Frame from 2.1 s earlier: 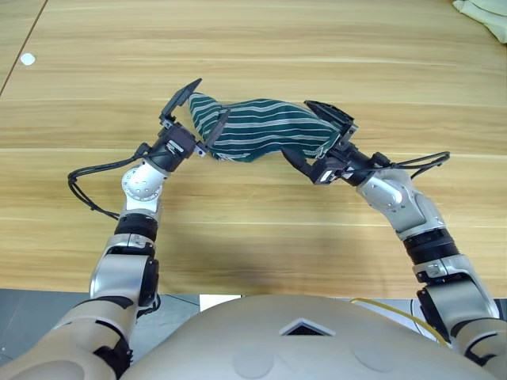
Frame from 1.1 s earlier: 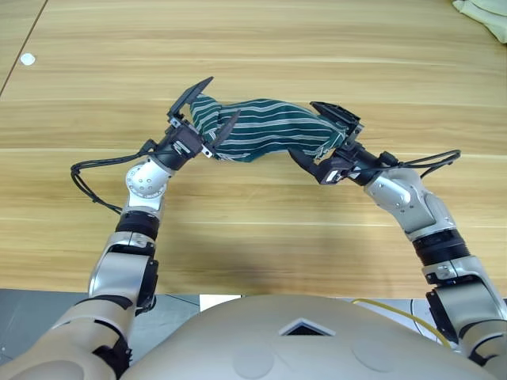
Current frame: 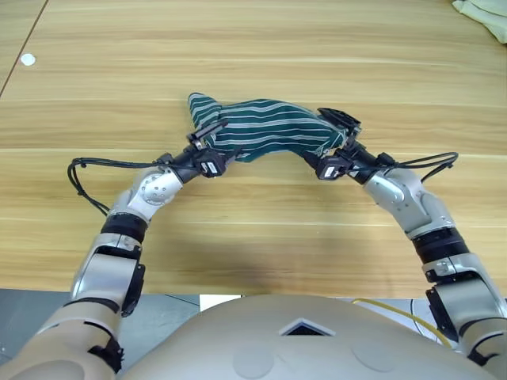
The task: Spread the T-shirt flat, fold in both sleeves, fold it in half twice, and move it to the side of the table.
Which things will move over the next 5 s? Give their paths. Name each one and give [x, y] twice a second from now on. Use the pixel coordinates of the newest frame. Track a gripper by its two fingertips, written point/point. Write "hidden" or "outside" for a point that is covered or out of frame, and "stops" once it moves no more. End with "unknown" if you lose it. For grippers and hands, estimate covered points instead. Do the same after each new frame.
green striped T-shirt: [267, 129] [268, 131] [268, 131] [268, 131] [268, 131] [268, 130] [271, 143] [274, 156] stops
left gripper: [228, 121]/[241, 147] [243, 144]/[246, 168] [236, 127]/[243, 156] [230, 114]/[239, 143] [232, 127]/[239, 154] [235, 132]/[240, 157] [247, 149]/[247, 174] [253, 169]/[250, 192] [243, 173]/[240, 190] [234, 176]/[230, 189] [229, 180]/[227, 186]
right gripper: [318, 109]/[303, 152] [298, 123]/[292, 157] [300, 125]/[293, 165] [311, 117]/[303, 158] [313, 116]/[306, 156] [311, 121]/[305, 159] [305, 144]/[303, 180] [302, 165]/[304, 200] [310, 171]/[311, 199] [318, 176]/[319, 198] [325, 184]/[325, 194]

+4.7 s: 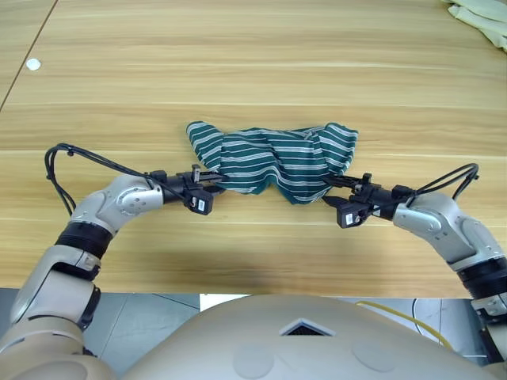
green striped T-shirt: [274, 158] [274, 158] [285, 147] [289, 149] [290, 151] [289, 153] [289, 153] [289, 153] [289, 153] [289, 153] [289, 135]
left gripper: [230, 177]/[226, 188] [229, 182]/[228, 184] [224, 144]/[224, 147] [224, 144]/[224, 148] [224, 148]/[225, 159] [224, 149]/[228, 179] [220, 124]/[229, 170] [219, 118]/[228, 168] [219, 119]/[228, 165] [220, 122]/[227, 163] [207, 96]/[212, 125]
right gripper: [321, 178]/[322, 198] [327, 188]/[327, 191] [363, 125]/[362, 129] [361, 112]/[360, 117] [358, 106]/[356, 111] [353, 109]/[351, 116] [353, 110]/[351, 116] [353, 110]/[351, 116] [352, 111]/[350, 117] [351, 112]/[350, 118] [372, 84]/[370, 89]

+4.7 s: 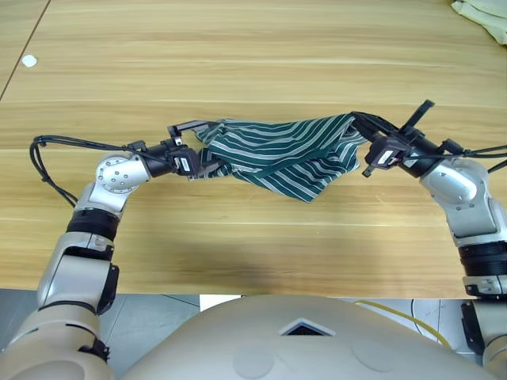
green striped T-shirt: [289, 153] [289, 123] [289, 93] [283, 144] [273, 249] [291, 112] [301, 21] [279, 103] [260, 133] [259, 138] [258, 137]
left gripper: [220, 123]/[227, 161] [197, 77]/[202, 101] [175, 31]/[178, 40] [133, 79]/[135, 83] [79, 190]/[79, 195] outside outside [195, 129]/[196, 133] [181, 159]/[182, 162] [199, 192]/[199, 197] [195, 180]/[195, 193]
right gripper: [351, 112]/[349, 118] [385, 66]/[383, 70] [420, 19]/[417, 22] outside outside outside outside [353, 141]/[352, 146] [345, 192]/[343, 207] [322, 166]/[316, 203] [304, 134]/[293, 177]

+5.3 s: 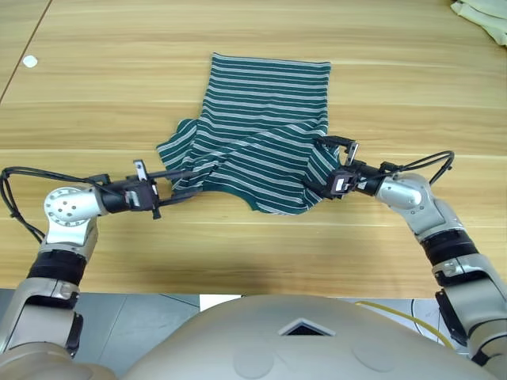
green striped T-shirt: [258, 137] [285, 152] [294, 159] stops
left gripper: [200, 173]/[199, 192] [194, 162]/[194, 180] [176, 152]/[178, 175] [187, 153]/[187, 180] [199, 161]/[197, 178] [197, 163]/[196, 171] [196, 164]/[196, 167] [196, 158]/[196, 161] [208, 155]/[208, 158] [221, 150]/[221, 153] [234, 154]/[233, 157]
right gripper: [312, 139]/[302, 181] [365, 148]/[349, 190] [394, 123]/[364, 168] [398, 104]/[359, 152] [393, 108]/[357, 155] [389, 112]/[355, 158] [386, 114]/[353, 159] [385, 117]/[352, 162] stops

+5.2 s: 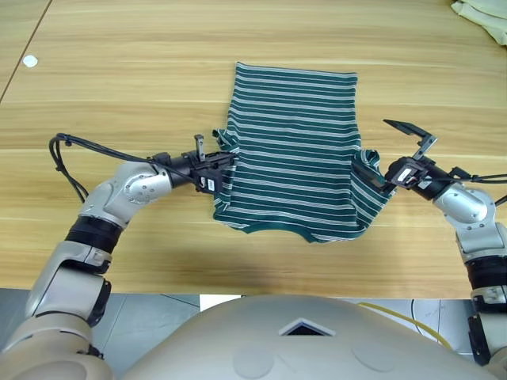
left gripper: [238, 155]/[237, 158] [247, 164]/[246, 167] [252, 143]/[254, 160] [246, 121]/[252, 146] [240, 117]/[247, 142] [239, 118]/[247, 142] [239, 118]/[246, 142] [240, 117]/[248, 141] stops
right gripper: [383, 120]/[352, 164] [380, 119]/[349, 163] [399, 119]/[364, 164] [438, 127]/[407, 168] [406, 159]/[389, 192] [394, 177]/[389, 190] [393, 184]/[392, 188] [402, 175]/[401, 178] [389, 164]/[387, 167] [359, 162]/[358, 165] [340, 162]/[339, 165]

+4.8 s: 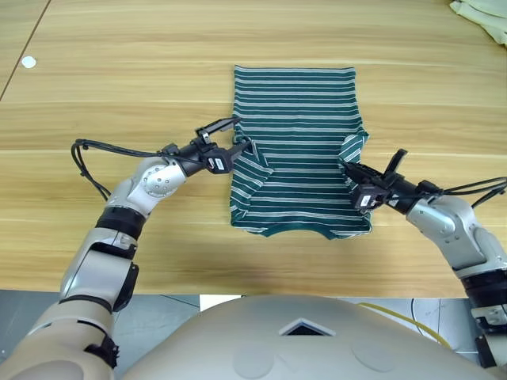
green striped T-shirt: [298, 154] [297, 154] [296, 154] [296, 154] [296, 154] [296, 153] [296, 153] [296, 153] [292, 165] [284, 192] [282, 181]
left gripper: [242, 119]/[250, 142] [242, 119]/[251, 142] [244, 115]/[254, 151] [213, 136]/[220, 178] [229, 184]/[227, 226] [236, 200]/[234, 231] [238, 207]/[236, 224] [240, 215]/[239, 218] [234, 227]/[234, 230] [228, 256]/[228, 259] [225, 224]/[226, 227]
right gripper: [343, 162]/[342, 165] [334, 160]/[333, 164] [327, 157]/[322, 169] [377, 152]/[362, 181] [365, 201]/[359, 232] [354, 215]/[352, 238] [348, 219]/[347, 232] [342, 222]/[342, 225] [348, 236]/[348, 239] [347, 259]/[347, 263] [346, 228]/[346, 231]

